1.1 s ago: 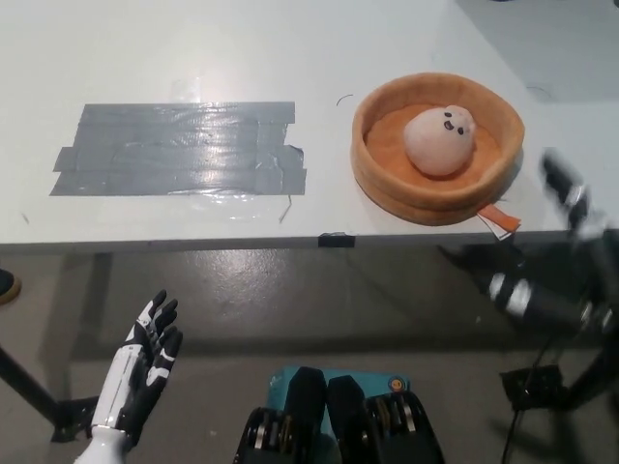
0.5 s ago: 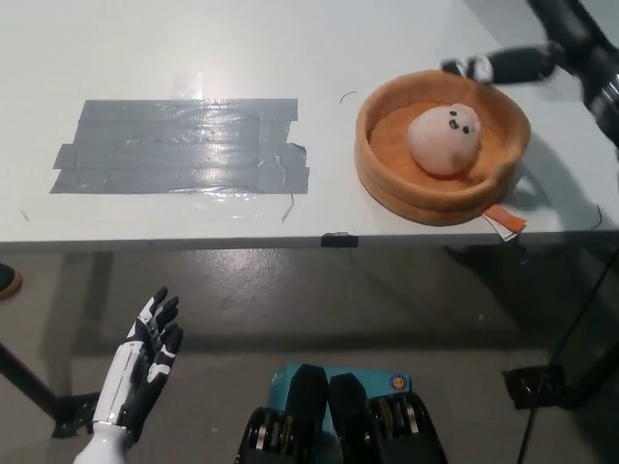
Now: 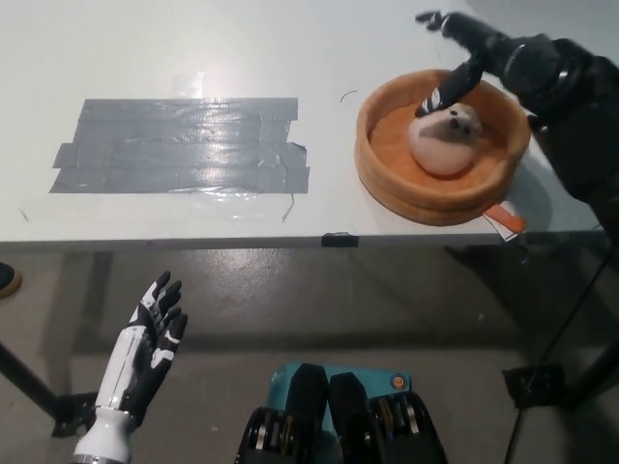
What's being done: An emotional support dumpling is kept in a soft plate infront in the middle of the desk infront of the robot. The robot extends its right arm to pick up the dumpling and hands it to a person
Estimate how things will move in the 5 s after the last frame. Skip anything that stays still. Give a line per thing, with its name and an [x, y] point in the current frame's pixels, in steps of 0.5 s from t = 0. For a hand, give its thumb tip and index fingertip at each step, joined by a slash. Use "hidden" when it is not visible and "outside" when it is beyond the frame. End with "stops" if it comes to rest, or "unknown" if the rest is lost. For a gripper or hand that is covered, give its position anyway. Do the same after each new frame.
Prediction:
pink plush dumpling: [443, 140] [444, 141] [451, 144] [450, 147] [450, 133] [450, 59] [474, 8] hidden hidden [366, 41] [360, 40]
left robot hand: [183, 315]/[167, 274] [181, 309]/[167, 267] [182, 309]/[167, 266] [182, 304]/[168, 260] [183, 298]/[169, 254] [185, 293]/[172, 250] [186, 293]/[172, 251] [187, 292]/[173, 251] [187, 290]/[173, 248] [187, 289]/[174, 247] [188, 285]/[174, 242]
right robot hand: [418, 113]/[417, 17] [423, 160]/[426, 82] [436, 180]/[431, 103] [433, 171]/[438, 114] [425, 156]/[439, 96] [422, 56]/[467, 20] [448, 2]/[499, 0] [441, 0]/[487, 0] [404, 0]/[445, 0] [332, 53]/[374, 2] [326, 66]/[363, 0]
human hand: outside outside outside outside outside outside [330, 3]/[354, 64] [324, 24]/[358, 83] [315, 58]/[364, 115] [316, 32]/[349, 92] [318, 24]/[338, 85]

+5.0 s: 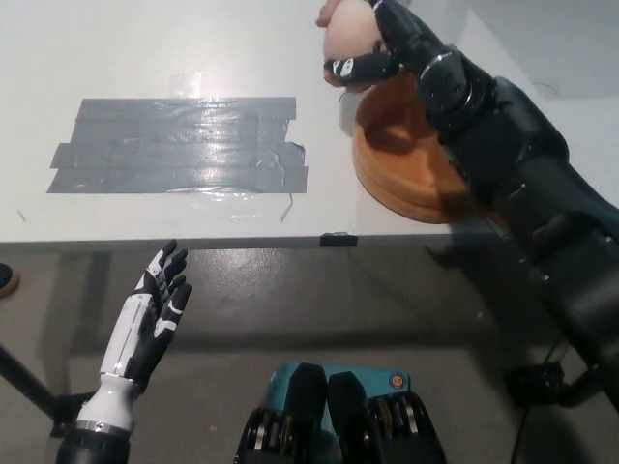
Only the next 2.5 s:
left robot hand: [188, 285]/[174, 242] [189, 286]/[174, 242] [188, 288]/[175, 246] [190, 298]/[178, 257] [199, 328]/[185, 287] [207, 353]/[192, 307]
right robot hand: [326, 66]/[363, 0] [357, 11]/[399, 0] [349, 3]/[414, 0] [385, 171]/[431, 57] [429, 328]/[487, 220] [441, 362]/[490, 275]

